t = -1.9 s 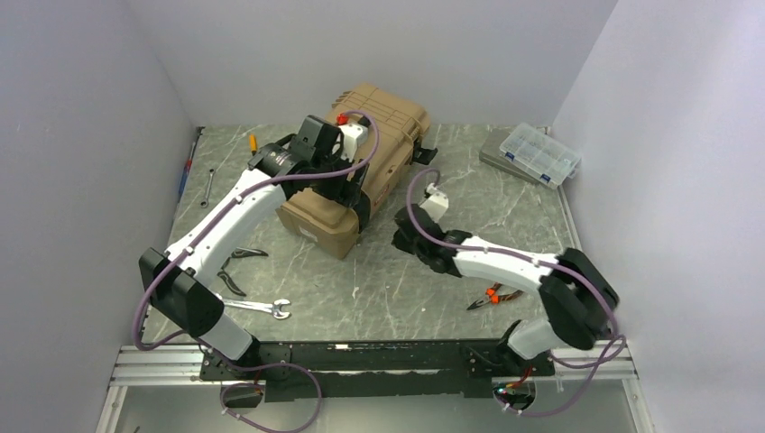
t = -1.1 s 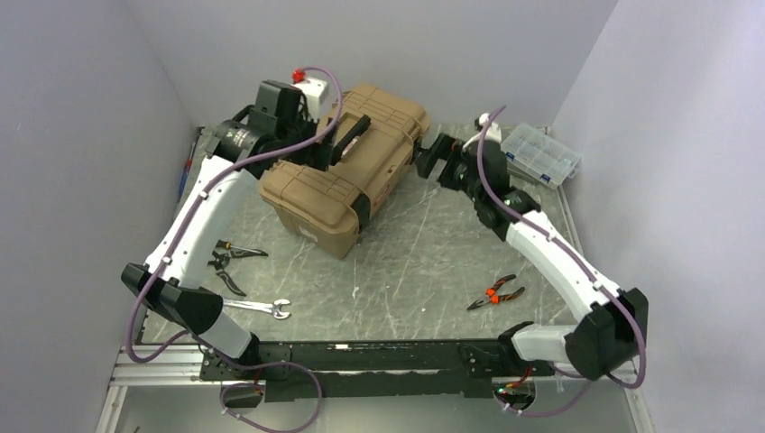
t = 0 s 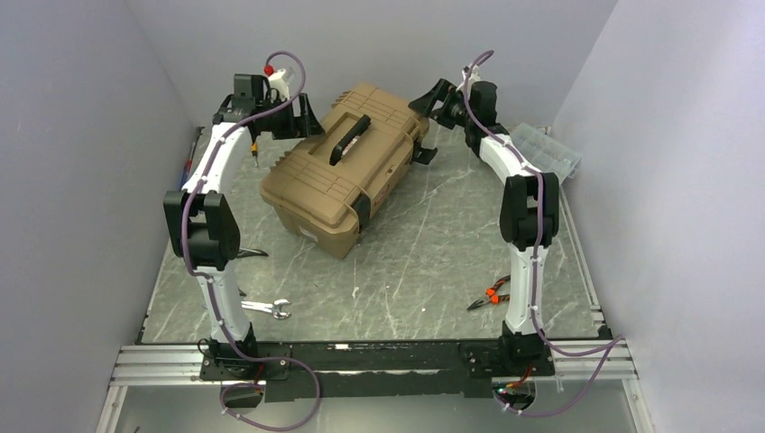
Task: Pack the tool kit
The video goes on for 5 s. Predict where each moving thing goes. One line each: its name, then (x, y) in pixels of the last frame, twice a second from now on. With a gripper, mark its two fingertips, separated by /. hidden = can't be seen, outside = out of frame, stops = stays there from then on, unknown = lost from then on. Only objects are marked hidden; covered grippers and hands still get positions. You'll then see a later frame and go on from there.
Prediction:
tan toolbox with black handle: (347, 169) (346, 174) (343, 186) (340, 203) (339, 212) stops
robot's left gripper: (302, 134)/(324, 133) (302, 155)/(324, 153) (299, 171)/(322, 170) (293, 191)/(318, 192) (293, 169)/(323, 174) (354, 141)/(381, 158) (397, 135)/(411, 144) (400, 146)/(401, 147) (402, 150)/(402, 150) (402, 150)/(402, 150) (394, 150)/(410, 160)
robot's right gripper: (409, 106)/(427, 115) (411, 131)/(427, 140) (407, 145)/(426, 151) (406, 166)/(429, 172) (413, 174)/(438, 183) (446, 198)/(459, 207) (442, 210)/(444, 211) (420, 197)/(422, 199) (415, 193)/(417, 196) (417, 184)/(420, 187) (424, 183)/(429, 189)

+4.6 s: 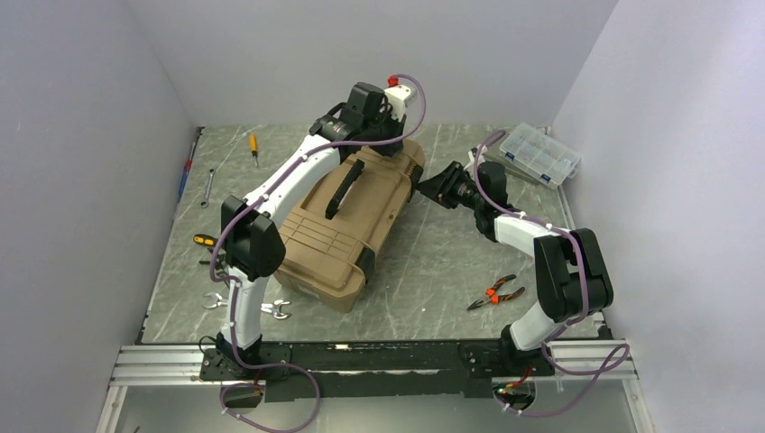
robot's left gripper: (401, 150)/(403, 151) (393, 153)/(410, 165) (389, 157)/(407, 170) (388, 157)/(406, 170) (400, 160)/(402, 161) (397, 158)/(413, 167) (387, 155)/(415, 174) (386, 156)/(412, 174) (391, 157)/(411, 170) stops
robot's right gripper: (415, 185)/(420, 190) (426, 187)/(429, 190) (409, 192)/(409, 192) (405, 193)/(405, 194) (409, 200)/(409, 201) (410, 196)/(410, 196) (412, 196)/(412, 196) (414, 196)/(414, 196) (426, 187)/(427, 188) (433, 165)/(433, 165) (421, 178)/(421, 178)

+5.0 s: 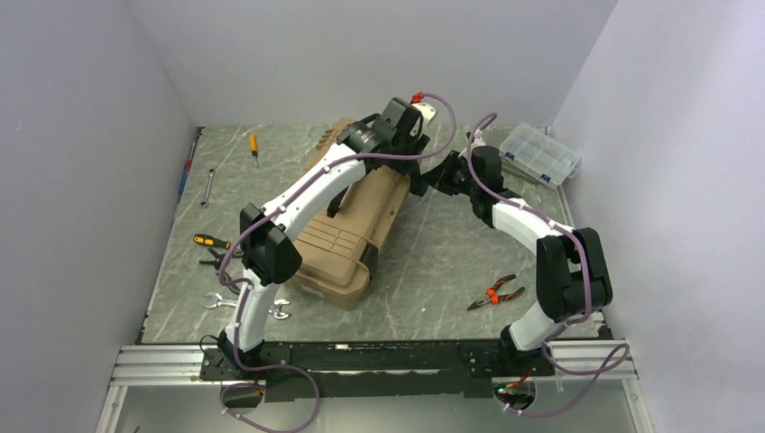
robot's left gripper: (387, 156)/(405, 169) (386, 154)/(403, 166) (386, 154)/(403, 165) (386, 154)/(401, 164) (386, 153)/(401, 163) (383, 149)/(411, 166) (302, 148)/(341, 165) (208, 239)/(238, 218) (233, 244)/(257, 224) (244, 230)/(274, 221) (233, 229)/(264, 227)
robot's right gripper: (421, 178)/(421, 178) (419, 172)/(419, 172) (419, 171)/(419, 171) (416, 170)/(416, 171) (395, 217)/(395, 217) (422, 186)/(424, 187) (426, 191)/(457, 196) (484, 192)/(517, 205) (489, 208)/(519, 220) stops

